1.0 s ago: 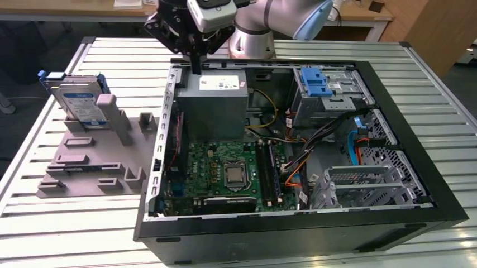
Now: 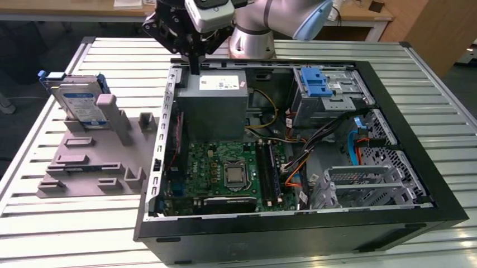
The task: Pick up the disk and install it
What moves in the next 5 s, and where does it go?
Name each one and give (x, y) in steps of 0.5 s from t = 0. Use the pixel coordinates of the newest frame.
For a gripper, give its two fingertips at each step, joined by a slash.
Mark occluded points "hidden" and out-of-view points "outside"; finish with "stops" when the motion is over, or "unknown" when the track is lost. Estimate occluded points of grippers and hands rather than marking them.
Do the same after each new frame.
gripper: (196, 72)/(196, 72) (195, 72)/(195, 72) (194, 72)/(194, 72) (194, 72)/(193, 72) (193, 72)/(193, 72) (192, 72)/(192, 72) (191, 72)/(191, 72) (185, 73)/(185, 73) (185, 73)/(184, 73) (182, 73)/(181, 73) (177, 73)/(177, 73)

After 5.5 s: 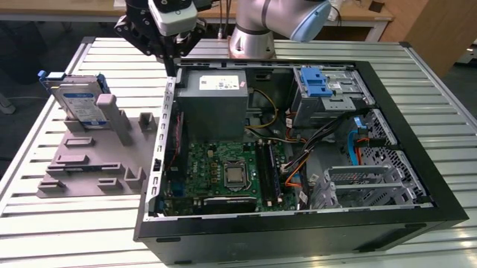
gripper: (173, 73)/(173, 73) (172, 73)/(172, 73) (171, 73)/(171, 73) (170, 73)/(169, 73) (167, 73)/(166, 73) (162, 72)/(162, 72) (155, 71)/(154, 71) (146, 68)/(146, 68) (136, 67)/(136, 67) (126, 68)/(125, 68) (125, 68)/(125, 68)

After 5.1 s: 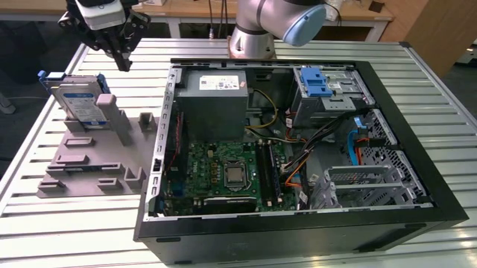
gripper: (125, 68)/(125, 68) (125, 68)/(125, 68) (122, 68)/(121, 68) (117, 67)/(116, 67) (116, 67)/(116, 67) (116, 67)/(116, 67) (115, 67)/(114, 67) (109, 66)/(108, 66) (98, 64)/(98, 64) (83, 63)/(82, 63) (73, 60)/(73, 60)

